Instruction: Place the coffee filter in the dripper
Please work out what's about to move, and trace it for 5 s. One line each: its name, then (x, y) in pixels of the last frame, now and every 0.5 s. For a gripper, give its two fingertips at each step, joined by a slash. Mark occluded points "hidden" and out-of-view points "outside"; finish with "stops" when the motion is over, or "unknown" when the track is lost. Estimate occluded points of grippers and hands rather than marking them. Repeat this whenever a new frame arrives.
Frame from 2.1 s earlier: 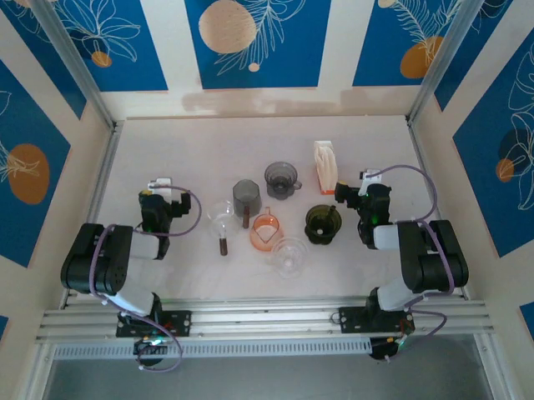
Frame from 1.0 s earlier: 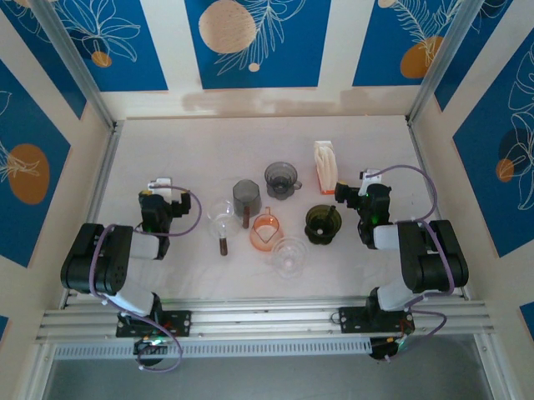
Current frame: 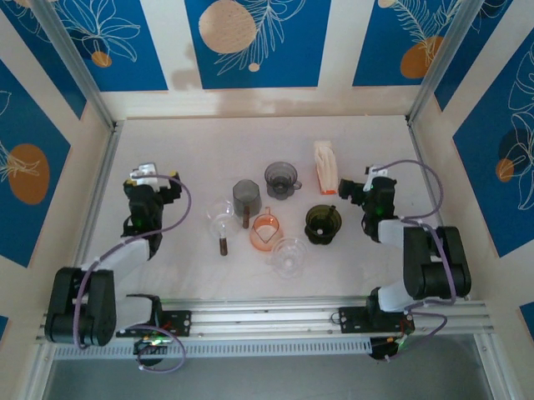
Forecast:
clear plastic dripper: (290, 256) (290, 256) (290, 256) (290, 256) (289, 258) (287, 262) (289, 258) (297, 247) (304, 237) (311, 230) (314, 228)
dark green dripper: (323, 224) (323, 224) (323, 224) (323, 224) (323, 224) (323, 224) (324, 222) (327, 220) (331, 216) (338, 211) (340, 210)
robot's left gripper: (138, 178)/(169, 173) (125, 187)/(145, 165) (165, 189)/(176, 177) (199, 218)/(210, 213) stops
robot's right gripper: (347, 180)/(375, 184) (376, 158)/(397, 179) (322, 193)/(346, 205) (307, 229)/(332, 233) (301, 239)/(319, 240) (296, 242)/(317, 243) (295, 258)/(311, 256) (304, 255)/(310, 255) (322, 233)/(328, 234) (325, 228)/(336, 229) (288, 230)/(308, 228)

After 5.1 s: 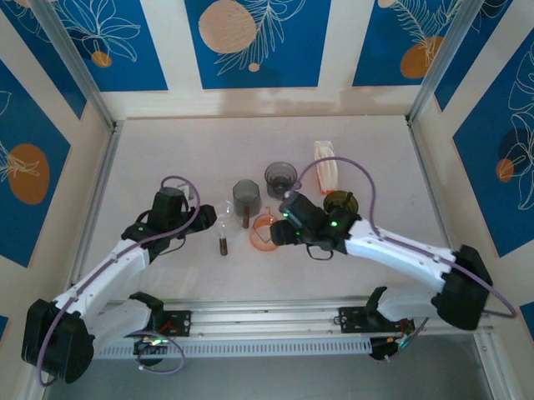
clear plastic dripper: (315, 228) (315, 228) (315, 228) (315, 228) (315, 228) (315, 228) (315, 228) (317, 224) (289, 224) (275, 230) (275, 241)
orange glass carafe: (266, 231) (266, 231) (270, 242) (272, 252) stops
robot's left gripper: (201, 216)/(214, 213) (196, 217)/(210, 214) (197, 218)/(211, 215) (197, 219)/(211, 215) (197, 219)/(212, 215) (193, 219)/(214, 214) (191, 219)/(215, 213) stops
robot's right gripper: (277, 231)/(297, 227) (250, 235)/(262, 229) (257, 243)/(260, 242) (265, 262)/(269, 260) (262, 261)/(274, 255) (316, 238)/(336, 243) (324, 229)/(340, 237) (326, 228)/(327, 228) (310, 210)/(311, 211) (286, 233)/(287, 233) (289, 238)/(290, 238)

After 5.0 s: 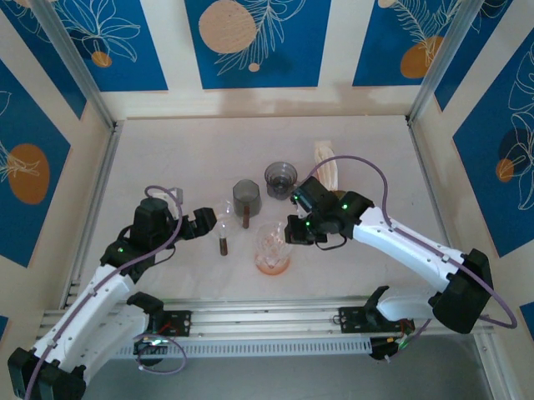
robot's right gripper: (289, 238)/(290, 238) (289, 238)/(290, 238) (281, 238)/(293, 239) (290, 221)/(309, 222) (313, 165)/(325, 166) (324, 157)/(332, 157) (321, 151)/(327, 151) (319, 152)/(324, 153) (320, 155)/(324, 155) (323, 156)/(324, 156) (325, 153)/(326, 153)

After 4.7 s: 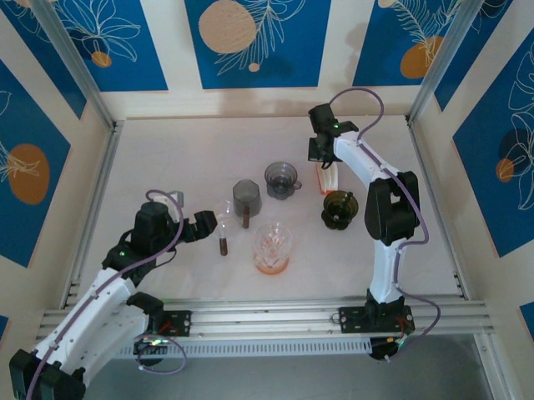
white paper coffee filter: (325, 164) (325, 162) (330, 165) (312, 193) (294, 220) (290, 238) (288, 240) (278, 239) (271, 238) stops
robot's left gripper: (190, 222)/(214, 216) (190, 222)/(214, 217) (192, 223)/(215, 217) (191, 226)/(214, 220) (193, 228)/(215, 221) (193, 228)/(215, 222) (195, 229)/(216, 223) (196, 229)/(217, 223) (196, 229)/(217, 223) (202, 227)/(220, 223) (236, 222)/(255, 229)
robot's right gripper: (324, 155)/(324, 155) (329, 151)/(329, 151) (333, 147)/(333, 147) (310, 200)/(310, 200) (293, 231)/(293, 231) (294, 224)/(295, 224) (282, 228)/(282, 228) (266, 229)/(266, 229) (259, 230)/(259, 230) (258, 230)/(270, 226) (283, 227)/(301, 224)

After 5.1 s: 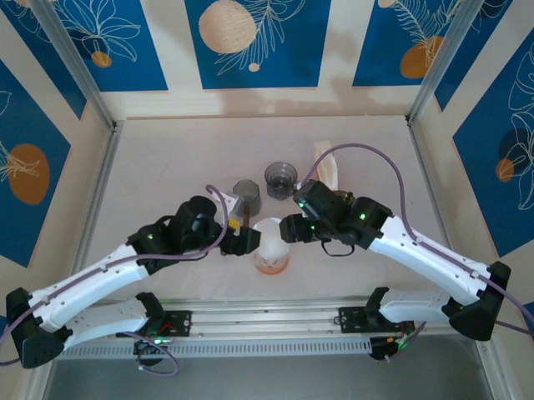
robot's right gripper: (285, 230)/(303, 226) (285, 233)/(301, 229) (284, 234)/(299, 231) (288, 235)/(302, 232) (286, 237)/(304, 232) (283, 234)/(298, 230) (292, 236)/(307, 233) (273, 236)/(296, 230) (274, 239)/(296, 233) (276, 245)/(297, 238) (276, 246)/(297, 239)

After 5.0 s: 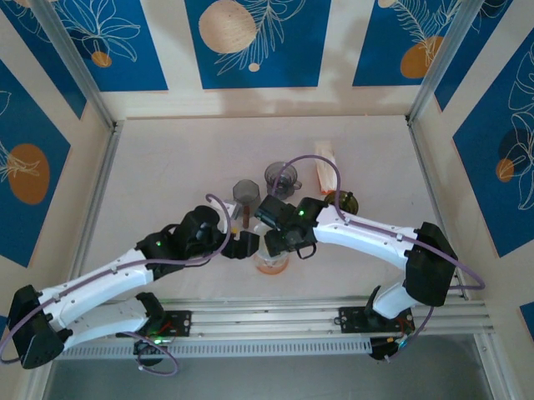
robot's left gripper: (237, 231)/(258, 238) (237, 231)/(256, 237) (236, 232)/(254, 237) (236, 232)/(254, 237) (236, 232)/(254, 237) (236, 232)/(254, 237) (235, 232)/(255, 238) (229, 224)/(249, 229) (199, 216)/(216, 213) (200, 215)/(212, 212) (203, 213)/(206, 212)
robot's right gripper: (276, 246)/(297, 239) (276, 247)/(297, 240) (275, 246)/(296, 238) (282, 239)/(304, 233) (288, 241)/(311, 236) (279, 246)/(301, 239) (282, 240)/(305, 234) (295, 233)/(318, 229) (305, 240)/(328, 238) (315, 247)/(338, 247) (322, 258)/(343, 259)

